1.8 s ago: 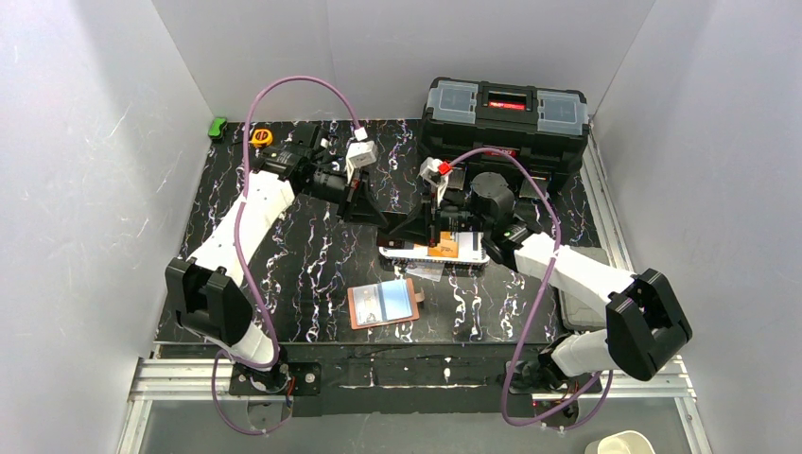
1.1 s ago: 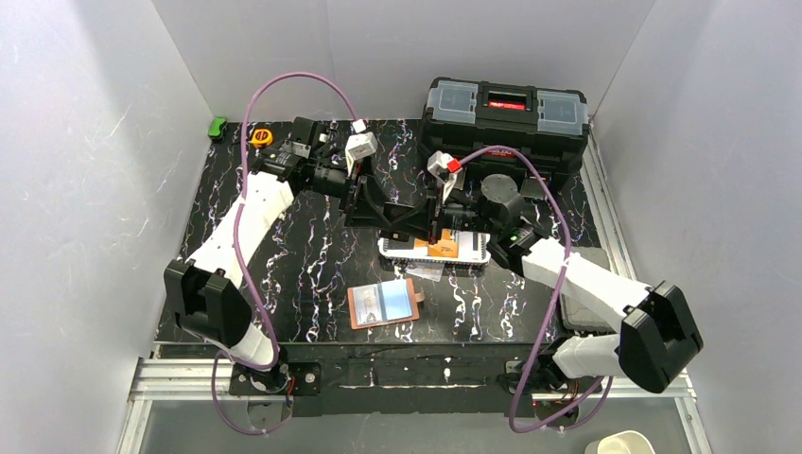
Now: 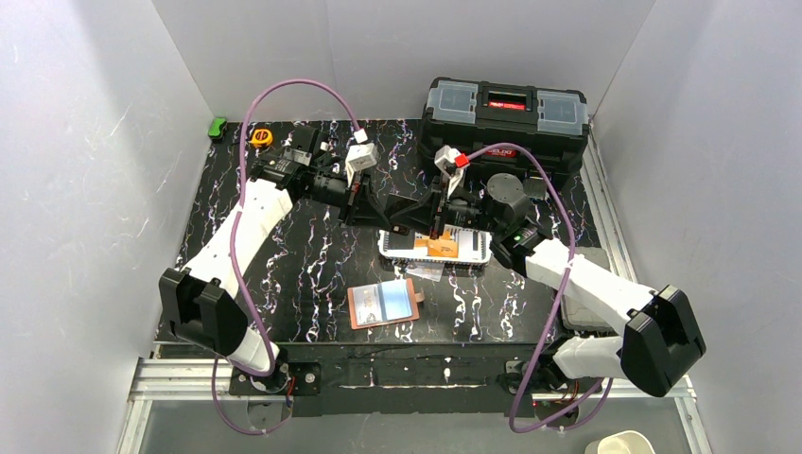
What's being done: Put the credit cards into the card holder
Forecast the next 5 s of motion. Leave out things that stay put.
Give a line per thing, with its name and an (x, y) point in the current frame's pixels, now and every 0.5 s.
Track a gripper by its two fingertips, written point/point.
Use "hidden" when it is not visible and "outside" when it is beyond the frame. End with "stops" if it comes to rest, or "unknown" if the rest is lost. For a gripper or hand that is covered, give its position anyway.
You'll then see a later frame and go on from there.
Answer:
plain black credit card: hidden hidden hidden hidden (406, 211) (404, 218) (402, 225) (404, 227) (405, 224) stops

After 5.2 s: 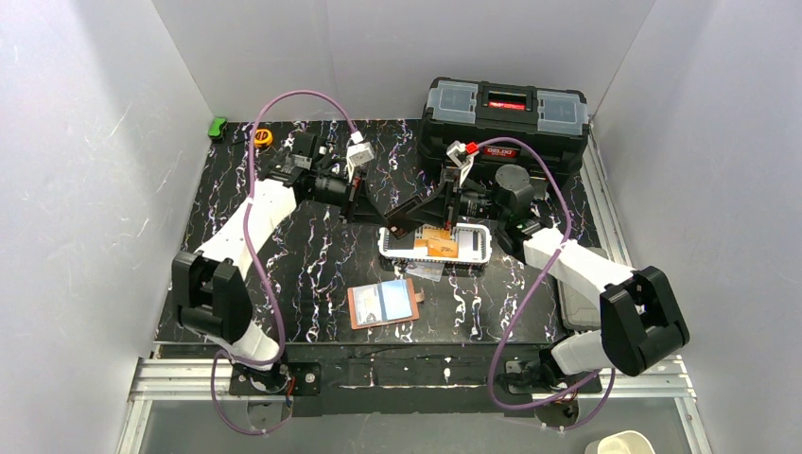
black credit card with chip: (405, 217) (410, 213) (409, 212) (409, 213) (409, 212) (411, 213) (412, 217) (409, 221) (406, 205) (398, 163) (397, 164)
plain black credit card: (407, 217) (411, 213) (411, 212) (411, 213) (411, 212) (426, 221) (432, 238) (442, 247) stops
left gripper: (387, 225)/(387, 221) (392, 228)/(392, 224) (392, 229)/(392, 225) (392, 227)/(392, 223) (393, 225)/(393, 221) (397, 223)/(397, 219) (396, 226)/(397, 223) (391, 231)/(392, 227) (389, 216)/(389, 212) (385, 181)/(385, 177) (384, 185)/(384, 181)
right gripper: (406, 218)/(406, 214) (412, 213)/(412, 210) (412, 212)/(412, 209) (412, 213)/(412, 209) (412, 212)/(412, 208) (416, 216)/(414, 207) (420, 218)/(416, 208) (424, 219)/(420, 209) (430, 217)/(428, 207) (413, 209)/(418, 191) (406, 195)/(410, 181)

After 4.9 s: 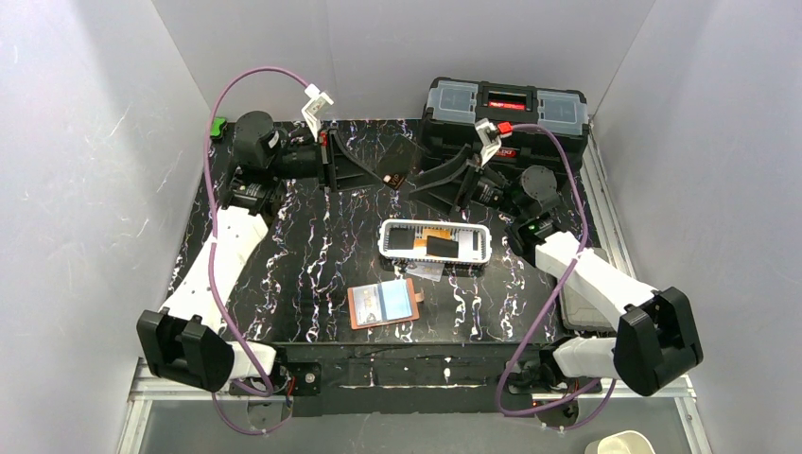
black credit card with chip: (397, 163) (397, 169) (397, 176) (402, 259) (411, 293) (415, 296) (415, 294) (408, 291) stops
left gripper: (383, 183)/(383, 179) (385, 189)/(385, 185) (385, 196)/(385, 193) (369, 255)/(367, 242) (358, 298)/(358, 285) (358, 305)/(359, 292) (359, 306)/(360, 295) stops
right gripper: (407, 197)/(412, 181) (404, 187)/(401, 181) (400, 187)/(400, 183) (405, 263)/(405, 258) (415, 292)/(413, 287) (418, 297)/(416, 292) (418, 296)/(415, 291) (413, 293)/(411, 288) (412, 292)/(410, 287) stops

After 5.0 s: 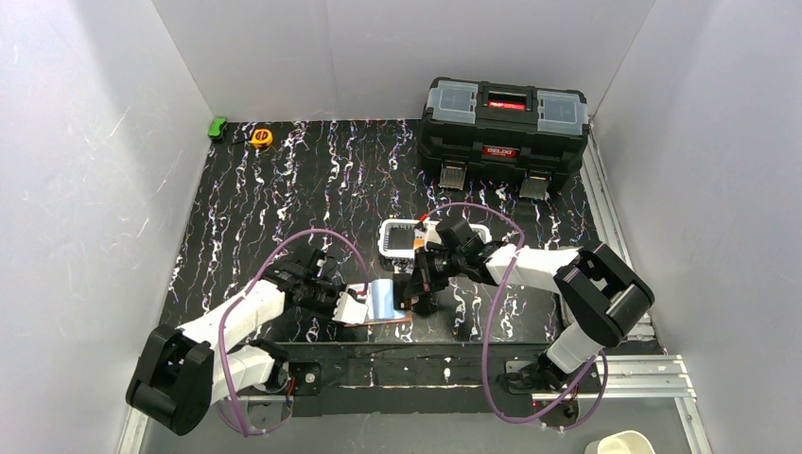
black credit card with chip: (402, 291) (393, 287) (380, 290) (378, 294) (381, 295) (385, 296) (387, 296) (385, 288) (384, 294) (383, 299) (382, 303)
right gripper: (407, 293)/(405, 288) (395, 290)/(393, 285) (384, 291)/(382, 286) (383, 294)/(381, 289) (386, 295)/(384, 290) (391, 296)/(388, 291) (393, 295)/(391, 290) (391, 287)/(388, 282) (390, 291)/(387, 287) (390, 296)/(386, 292) (389, 299)/(385, 295)

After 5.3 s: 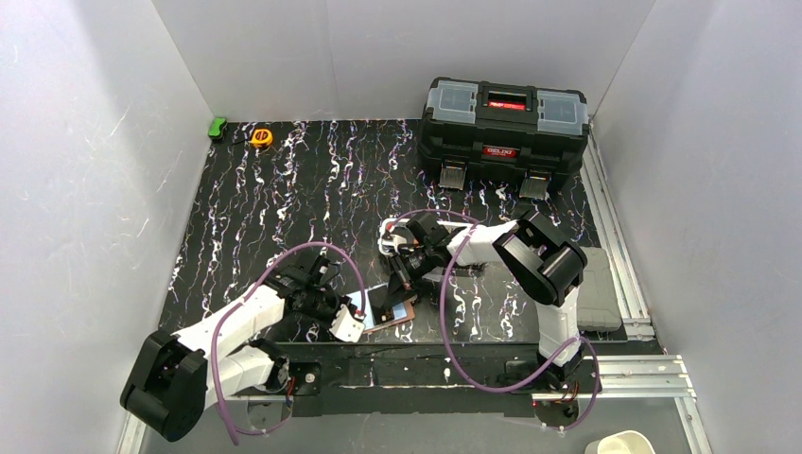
black credit card with chip: (381, 305) (380, 307) (379, 307) (377, 307) (374, 307) (372, 306) (370, 306) (369, 306) (369, 306) (364, 308) (360, 309)
right gripper: (388, 301)/(385, 297) (388, 303)/(384, 299) (385, 304)/(381, 300) (382, 305)/(376, 303) (380, 307)/(372, 308) (379, 308)/(368, 312) (378, 309)/(367, 314) (379, 308)/(368, 312) (381, 306)/(371, 307) (375, 309)/(366, 311) (378, 303)/(370, 304)

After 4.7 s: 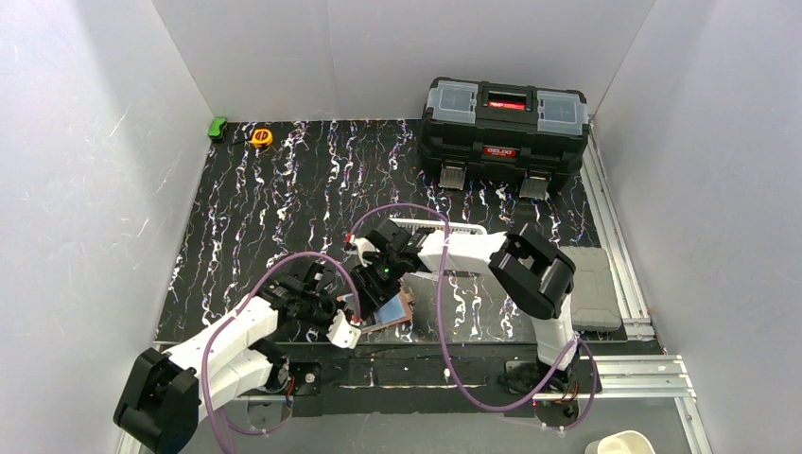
left gripper: (352, 322)/(356, 314) (349, 321)/(352, 312) (349, 299)/(351, 287) (322, 274)/(336, 261) (307, 274)/(323, 258) (305, 311)/(318, 292) (321, 333)/(328, 320) (334, 336)/(337, 326) (338, 334)/(340, 325) (341, 333)/(344, 324) (345, 332)/(347, 323)
right gripper: (372, 311)/(363, 312) (384, 295)/(376, 296) (421, 281)/(413, 276) (429, 288)/(414, 292) (416, 294)/(405, 297) (410, 297)/(403, 297) (410, 298)/(403, 297) (409, 299)/(402, 298) (408, 302)/(401, 300) stops

